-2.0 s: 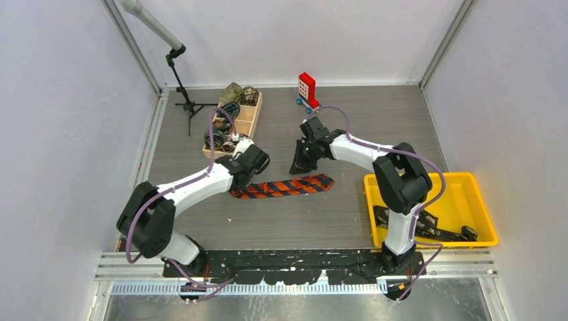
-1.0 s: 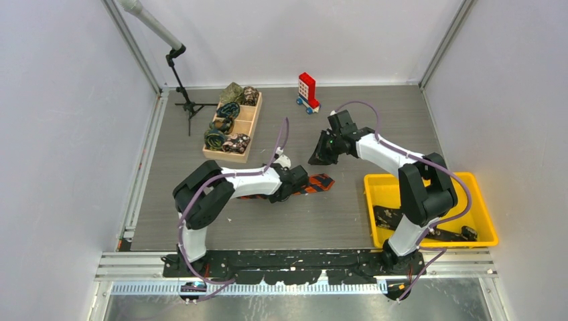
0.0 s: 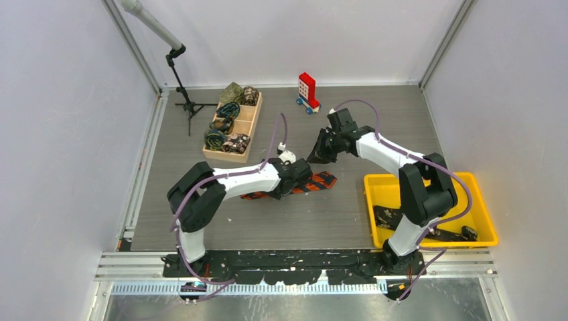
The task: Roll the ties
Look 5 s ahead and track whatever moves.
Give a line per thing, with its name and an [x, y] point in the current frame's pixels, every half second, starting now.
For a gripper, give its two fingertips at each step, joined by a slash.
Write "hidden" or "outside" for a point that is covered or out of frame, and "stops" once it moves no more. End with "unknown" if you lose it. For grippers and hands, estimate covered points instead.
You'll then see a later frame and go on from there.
robot's left gripper: [254, 184]/[268, 190] [244, 176]/[267, 182] [219, 189]/[241, 187] [219, 192]/[239, 186] [223, 191]/[241, 185] [225, 193]/[243, 187] [231, 193]/[248, 187] [241, 192]/[255, 186] [247, 190]/[257, 185] stops
robot's right gripper: [308, 161]/[310, 161] [298, 159]/[301, 160] [262, 165]/[271, 167] [256, 175]/[263, 176] [254, 181]/[257, 181] [254, 183]/[256, 183] [258, 185]/[260, 185] [259, 186]/[260, 186] [259, 186]/[260, 186] [260, 186]/[261, 186] [260, 185]/[265, 185]

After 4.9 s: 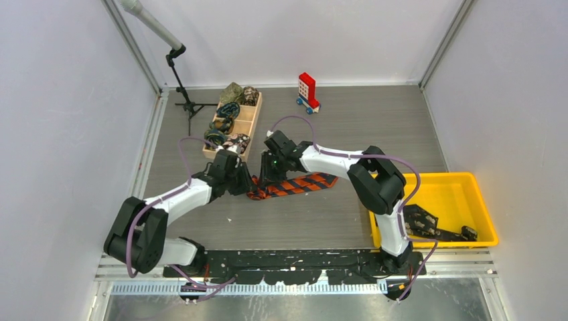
orange and navy striped tie: [291, 186] [285, 188] [277, 188] stops
robot's left gripper: [251, 189]/[256, 188] [244, 189]/[249, 188] [236, 186]/[241, 186] [236, 184]/[241, 185] [239, 182]/[244, 184] [246, 184]/[250, 185] [250, 185]/[254, 188] [254, 187]/[263, 190] [260, 183]/[274, 188] [244, 180]/[262, 182] [228, 187]/[248, 186]
robot's right gripper: [259, 185]/[265, 185] [258, 184]/[260, 184] [253, 189]/[256, 189] [281, 173]/[283, 174] [292, 172]/[294, 172] [295, 170]/[297, 171] [297, 172]/[299, 173] [297, 172]/[299, 173] [295, 170]/[297, 171] [282, 175]/[284, 175] [261, 181]/[270, 183]

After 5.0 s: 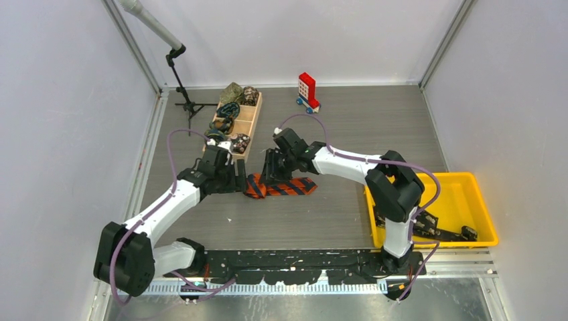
robot's left gripper: [229, 188]/[248, 186] [234, 185]/[251, 183] [240, 186]/[255, 183] [242, 188]/[256, 185] [246, 188]/[258, 185] [249, 186]/[255, 185] [249, 187]/[255, 186] [249, 187]/[255, 186] [247, 188]/[253, 186] [247, 185]/[254, 184] [244, 182]/[251, 183]
robot's right gripper: [261, 182]/[269, 183] [262, 186]/[267, 187] [263, 185]/[268, 186] [263, 182]/[267, 183] [263, 182]/[267, 183] [261, 182]/[267, 183] [267, 172]/[274, 173] [278, 182]/[285, 183] [277, 186]/[285, 187] [261, 177]/[267, 177] [257, 182]/[261, 183]

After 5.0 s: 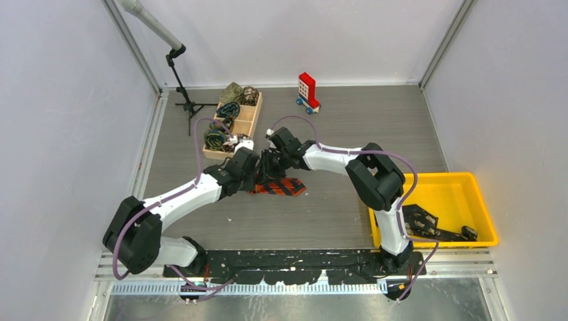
robot's left gripper: [244, 182]/[251, 182] [246, 180]/[253, 181] [249, 178]/[256, 179] [253, 179]/[259, 182] [260, 181]/[265, 185] [263, 181]/[272, 186] [263, 179]/[278, 189] [261, 174]/[281, 186] [230, 175]/[252, 179] [231, 179]/[252, 179] [242, 174]/[262, 176]
robot's right gripper: [257, 182]/[262, 183] [276, 176]/[280, 177] [279, 183]/[284, 184] [285, 179]/[289, 180] [299, 166]/[303, 167] [301, 167]/[306, 169] [302, 167]/[306, 168] [291, 162]/[297, 164] [262, 167]/[267, 168] [266, 178]/[269, 179] [272, 182]/[274, 182]

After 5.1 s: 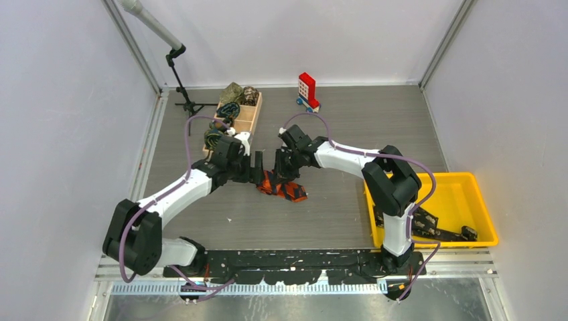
robot's left gripper: [244, 175]/[264, 177] [251, 180]/[269, 183] [259, 183]/[273, 184] [264, 185]/[275, 186] [269, 185]/[275, 185] [265, 186]/[271, 188] [258, 184]/[265, 186] [256, 182]/[263, 184] [256, 181]/[263, 183] [258, 178]/[265, 181] [266, 179]/[271, 183]
robot's right gripper: [273, 182]/[275, 183] [276, 185]/[278, 185] [277, 187]/[279, 188] [277, 187]/[279, 188] [277, 187]/[280, 187] [278, 183]/[282, 183] [279, 186]/[282, 186] [276, 189]/[279, 190] [278, 192]/[280, 192] [301, 175]/[304, 176] [308, 176]/[311, 177]

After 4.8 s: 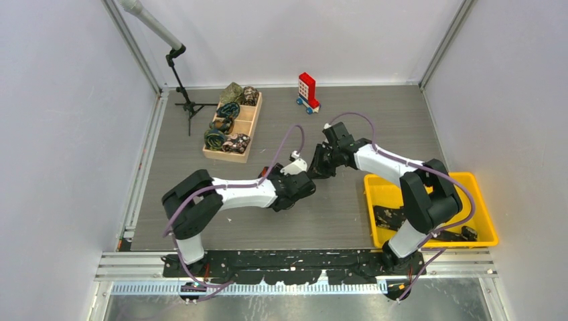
robot's left gripper: [263, 178]/[269, 182] [268, 181]/[273, 185] [268, 184]/[277, 192] [267, 182]/[279, 195] [271, 181]/[286, 194] [260, 174]/[280, 184] [236, 189]/[255, 192] [240, 191]/[258, 194] [246, 195]/[259, 196] [255, 197]/[262, 196] [257, 190]/[265, 190]
robot's right gripper: [307, 176]/[309, 177] [310, 177]/[313, 178] [312, 179]/[315, 180] [313, 179]/[316, 180] [311, 173]/[315, 174] [285, 163]/[290, 165] [267, 176]/[271, 177] [276, 182]/[279, 182] [280, 183]/[283, 184] stops

